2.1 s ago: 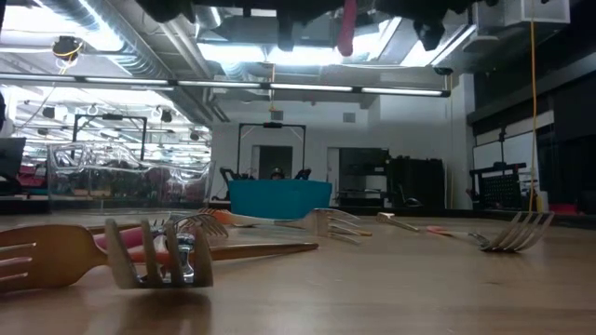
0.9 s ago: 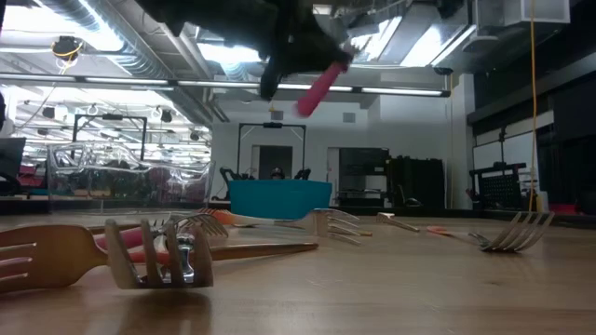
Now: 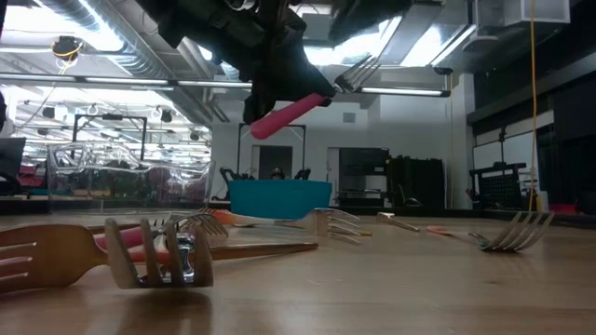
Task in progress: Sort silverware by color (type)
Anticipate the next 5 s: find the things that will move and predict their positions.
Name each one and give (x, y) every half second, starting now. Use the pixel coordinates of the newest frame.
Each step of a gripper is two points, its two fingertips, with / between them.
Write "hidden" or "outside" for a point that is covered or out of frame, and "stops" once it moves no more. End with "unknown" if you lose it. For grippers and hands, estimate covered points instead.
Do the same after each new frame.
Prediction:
pink-handled fork: (315, 99) (314, 99) (310, 103) (307, 108) (308, 108) (309, 107) (310, 107) (313, 106) (315, 106) (313, 108) (312, 117)
robot's left gripper: (329, 101)/(331, 97) (329, 100)/(331, 96) (326, 105)/(327, 101) (324, 109)/(325, 105) (323, 109)/(325, 105) (323, 109)/(325, 105) (323, 110)/(325, 106) (324, 110)/(326, 106) (323, 111)/(326, 106) (322, 113)/(324, 108) (320, 121)/(322, 117)
robot's right gripper: (341, 39)/(333, 41) (333, 76)/(324, 75) (333, 101)/(324, 99) (334, 112)/(325, 110) (331, 115)/(328, 114) (330, 115)/(330, 115) (330, 115)/(330, 115) (337, 118)/(337, 118) stops

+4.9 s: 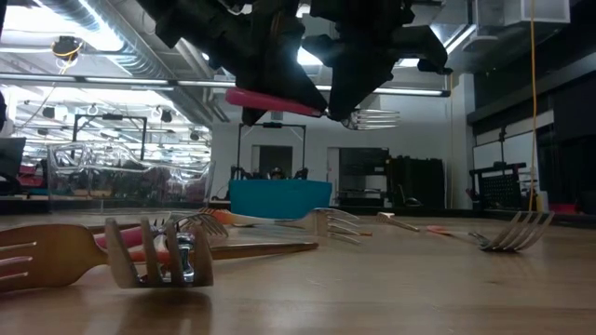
pink-handled fork: (312, 110) (310, 141) (300, 168) (286, 212) (296, 212) stops
robot's left gripper: (319, 116)/(322, 112) (317, 154)/(320, 150) (303, 168)/(305, 166) (294, 227)/(296, 227) (303, 225)/(305, 224) (304, 223)/(306, 222) (305, 223)/(307, 223) (310, 219)/(317, 216) (292, 195)/(298, 191) (230, 134)/(234, 131) (229, 122)/(233, 118)
robot's right gripper: (337, 118)/(337, 118) (344, 149)/(344, 149) (335, 170)/(335, 170) (350, 183)/(350, 183) (346, 189)/(345, 188) (351, 188)/(336, 183) (355, 180)/(339, 175) (353, 179)/(338, 174) (340, 173)/(326, 168) (302, 185)/(292, 180) (298, 228)/(289, 220)

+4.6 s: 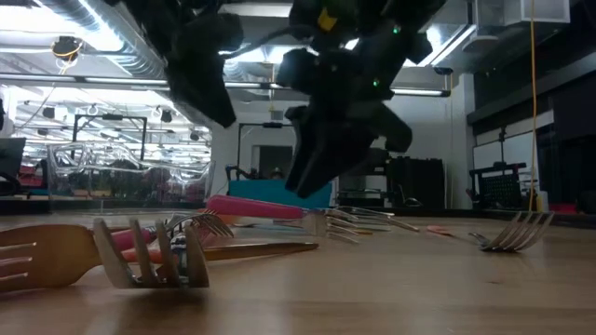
pink-handled fork: (296, 212) (295, 213) (295, 213) (316, 176) (394, 89) hidden hidden hidden hidden hidden hidden
robot's left gripper: (230, 125)/(234, 122) (229, 122)/(233, 118) (229, 122)/(233, 118) (230, 122)/(233, 118) (232, 121)/(235, 118) (233, 120)/(237, 117) (233, 120)/(237, 116) (233, 120)/(238, 116) (233, 120)/(238, 116) (231, 119)/(235, 114) (218, 108)/(222, 99)
robot's right gripper: (298, 195)/(288, 189) (298, 228)/(288, 220) (296, 226)/(292, 222) (302, 214)/(302, 214) (391, 98)/(390, 98) outside/(594, 0) outside outside outside outside outside

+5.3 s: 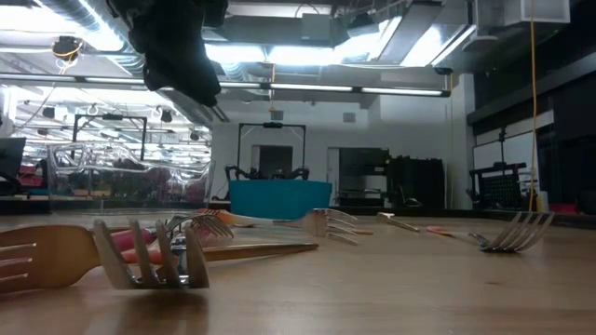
robot's right gripper: outside outside (551, 17)/(537, 21) (432, 76)/(432, 74) (390, 83)/(396, 83) (377, 77)/(384, 78) (383, 83)/(388, 86) (397, 77)/(400, 80) (440, 74)/(426, 80) (483, 110)/(458, 118) (476, 191)/(451, 193)

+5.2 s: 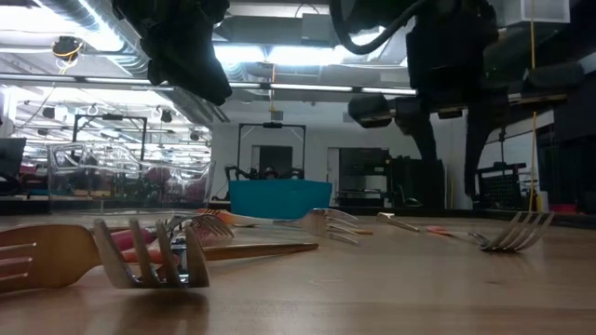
orange-handled fork: (489, 234) (489, 234) (489, 234) (467, 232) (418, 192) (362, 141) (320, 132) (291, 139) (283, 169) (282, 179) (282, 181)
robot's right gripper: (464, 194)/(439, 194) (476, 242)/(451, 239) (479, 247)/(453, 244) (468, 246)/(466, 246) (452, 217)/(452, 217) (371, 151)/(371, 151) (318, 138)/(318, 138) (289, 131)/(289, 131) (279, 167)/(279, 167) (284, 184)/(284, 184) (284, 184)/(284, 184)

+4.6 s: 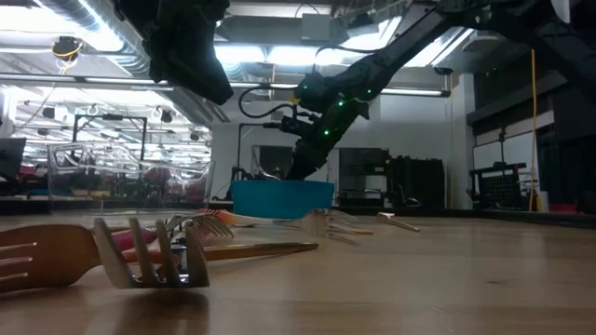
robot's left gripper: (225, 102)/(230, 97) (225, 102)/(230, 97) (225, 102)/(230, 97) (225, 102)/(231, 96) (204, 96)/(208, 81) (152, 82)/(157, 60) (119, 172)/(123, 160) (105, 239)/(107, 238) (105, 247)/(107, 248) (111, 247)/(113, 247) (110, 244)/(110, 244)
robot's right gripper: (284, 184)/(284, 184) (284, 184)/(284, 184) (284, 200)/(284, 198) (284, 195)/(285, 193) (306, 131)/(306, 131) (347, 108)/(346, 110) (360, 113)/(358, 114) stops

